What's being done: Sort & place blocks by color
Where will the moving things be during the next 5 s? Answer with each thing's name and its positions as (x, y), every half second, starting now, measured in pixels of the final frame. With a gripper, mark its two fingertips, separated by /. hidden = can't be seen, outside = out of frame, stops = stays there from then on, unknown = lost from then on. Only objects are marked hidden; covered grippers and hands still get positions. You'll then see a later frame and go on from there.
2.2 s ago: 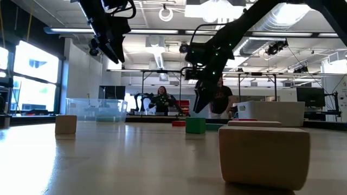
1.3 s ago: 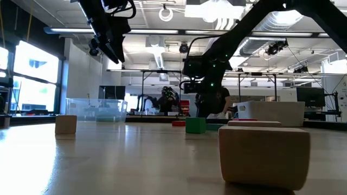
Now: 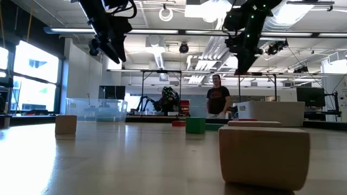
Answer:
flat red block: (241, 73) (262, 88) hidden hidden hidden hidden hidden hidden hidden hidden hidden
robot's left gripper: (119, 63)/(124, 61) (121, 62)/(125, 60) (121, 62)/(126, 60) (112, 64)/(115, 60) (86, 62)/(84, 57) (61, 57)/(53, 50) (10, 58)/outside outside outside outside outside
robot's right gripper: (241, 75)/(244, 74) (262, 88)/(266, 88) (267, 107)/(270, 106) (267, 110)/(272, 108) (264, 96)/(271, 94) (254, 68)/(263, 69) (247, 54)/(256, 57) (246, 46)/(255, 51) (247, 42)/(255, 48) (247, 40)/(256, 46) (240, 15)/(247, 28)

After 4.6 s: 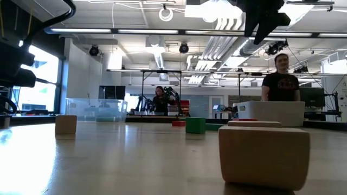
long wooden block: hidden hidden (41, 50) (65, 1) hidden hidden hidden hidden hidden hidden hidden
robot's left gripper: outside outside (28, 73)/(14, 66) outside outside outside outside outside outside outside (157, 28)/(159, 8)
robot's right gripper: (247, 38)/(256, 44) (237, 5)/(244, 20) outside outside outside outside outside outside outside outside outside

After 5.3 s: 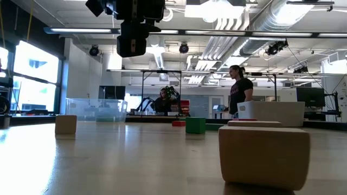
robot's left gripper: (159, 31)/(161, 11) (159, 31)/(161, 12) (159, 31)/(161, 12) (159, 31)/(161, 12) (159, 44)/(162, 27) (149, 60)/(152, 46) stops

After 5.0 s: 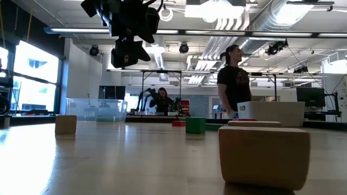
robot's left gripper: (149, 60)/(151, 46) (148, 60)/(151, 47) (143, 75)/(145, 66) (137, 70)/(140, 64) (136, 66)/(140, 61) (127, 73)/(132, 70) (123, 75)/(128, 73) (122, 75)/(127, 73) (123, 75)/(127, 74) (118, 77)/(122, 76) (113, 80)/(117, 78)
robot's right gripper: outside outside outside (289, 34)/(292, 36) (247, 42)/(253, 47) (232, 45)/(239, 50) (226, 49)/(234, 53) (228, 71)/(237, 74) (240, 85)/(249, 87) (237, 88)/(247, 89) (242, 106)/(253, 106)

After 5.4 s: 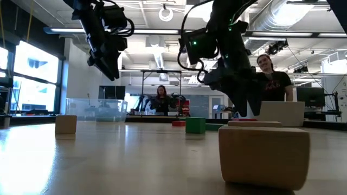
flat red block: hidden hidden hidden (255, 104) (254, 84) (260, 87) (262, 99) hidden hidden hidden hidden
robot's left gripper: (113, 80)/(117, 78) (113, 80)/(117, 78) (113, 80)/(117, 78) (114, 79)/(118, 78) (114, 79)/(118, 78) (113, 80)/(118, 77) (112, 80)/(117, 77) (111, 78)/(114, 74) (87, 71)/(88, 65) (50, 38)/(46, 26) outside
robot's right gripper: (246, 117)/(257, 115) (250, 134)/(261, 131) (260, 133)/(264, 132) (249, 105)/(253, 104) (250, 80)/(254, 79) (256, 89)/(260, 88) (259, 102)/(263, 101) (258, 101)/(265, 98) (251, 82)/(259, 81) (241, 69)/(250, 71) (242, 62)/(252, 64)

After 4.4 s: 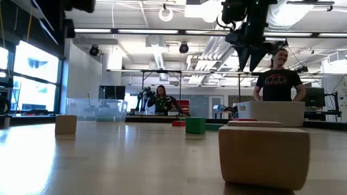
rectangular wooden block: hidden hidden hidden hidden hidden hidden hidden hidden hidden (85, 23) (117, 14)
robot's left gripper: (62, 45)/(59, 34) outside outside outside outside outside outside outside outside (86, 38)/(81, 28) (130, 6)/outside
robot's right gripper: (243, 70)/(251, 71) (241, 63)/(251, 66) (244, 57)/(254, 60) (244, 56)/(254, 59) (240, 55)/(250, 59) (242, 53)/(251, 57) (243, 51)/(252, 56) (246, 47)/(255, 52) (235, 38)/(241, 46) (200, 6)/(201, 18) outside

